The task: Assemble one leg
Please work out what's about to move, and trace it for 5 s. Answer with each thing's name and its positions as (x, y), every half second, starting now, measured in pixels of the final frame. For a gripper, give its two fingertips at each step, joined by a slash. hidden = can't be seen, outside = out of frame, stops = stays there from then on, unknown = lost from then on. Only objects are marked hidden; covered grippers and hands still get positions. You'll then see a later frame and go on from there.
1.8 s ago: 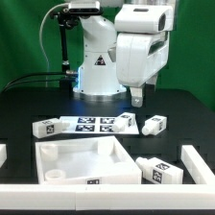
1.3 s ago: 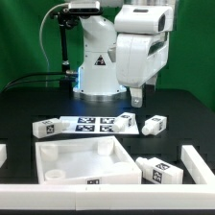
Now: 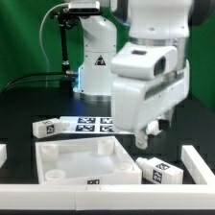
white table leg: (161, 171) (161, 171) (161, 171) (161, 157) (142, 129) (119, 120) (90, 122) (78, 125) (82, 129) (86, 132) (86, 133)
gripper: (144, 142)/(161, 129) (156, 177)/(172, 160) (164, 181)/(178, 167) (168, 171)/(176, 164) (146, 125)/(153, 121) (138, 127)/(146, 123) (85, 121)/(94, 117) (79, 129)/(89, 125) (86, 132)/(95, 128) (86, 135)/(95, 131) (86, 136)/(95, 132)

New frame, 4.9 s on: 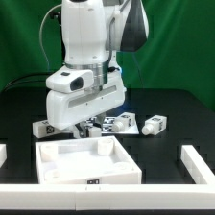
white square tabletop: (86, 164) (86, 164) (86, 164) (86, 164) (86, 164) (86, 164) (86, 164) (86, 164) (85, 163) (92, 165) (112, 167)
gripper: (86, 136)/(95, 132) (83, 138)/(98, 131) (78, 126)/(101, 117) (74, 125)/(97, 115) (67, 135)/(81, 124) (68, 136)/(78, 125) (73, 148)/(74, 137) (75, 152)/(76, 140) (74, 153)/(75, 145) (77, 150)/(77, 149) (118, 152)/(118, 151)

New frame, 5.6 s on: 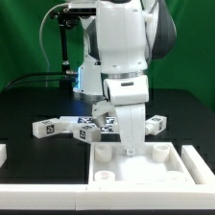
white square tabletop: (138, 168) (149, 168) stops
gripper: (131, 153)/(130, 152) (142, 154)/(142, 153) (143, 155)/(142, 152) (135, 138)/(133, 126) (117, 129)/(124, 118) (95, 117)/(115, 110) (72, 111)/(102, 107) (55, 110)/(86, 106) (36, 110)/(67, 108) (31, 116)/(53, 118) (30, 117)/(49, 119)

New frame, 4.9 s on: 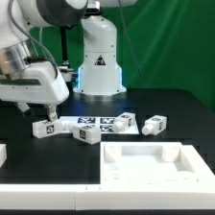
white table leg: (50, 128) (50, 128) (50, 128) (50, 127) (54, 120) (59, 110) (83, 101) (104, 95) (124, 102) (161, 110) (183, 122)
gripper: (30, 118)/(50, 120) (34, 118)/(51, 121) (33, 120)/(48, 124) (36, 124)/(46, 127) (38, 124)/(45, 126) (50, 102)/(60, 102) (68, 93)/(80, 92) (95, 83)/(109, 81) (134, 85)/(152, 84) (143, 88)/(162, 87) (181, 111)/(200, 110)

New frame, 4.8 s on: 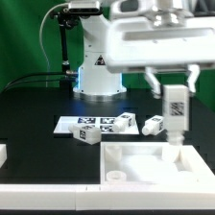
white table leg: (176, 114) (192, 131) (194, 140) (192, 148) (190, 153) (190, 155) (190, 155) (190, 155) (187, 154) (189, 155) (190, 155)
gripper: (166, 96)/(185, 95) (181, 112)/(199, 111) (184, 122)/(203, 121) (182, 130)/(200, 130) (180, 138)/(198, 137) (180, 138)/(199, 138) (174, 135)/(213, 133) (167, 137)/(209, 136) (178, 138)/(199, 139) (184, 137)/(202, 141) (191, 137)/(199, 143)

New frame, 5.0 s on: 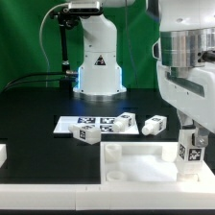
gripper: (191, 137)/(199, 143) (179, 138)/(209, 147) (172, 141)/(213, 146) (174, 144)/(210, 146) (181, 144)/(200, 147) (187, 144)/(195, 150) (185, 143)/(202, 153) (177, 144)/outside (173, 150)/(212, 151) (181, 150)/(200, 153) (182, 149)/(191, 155)

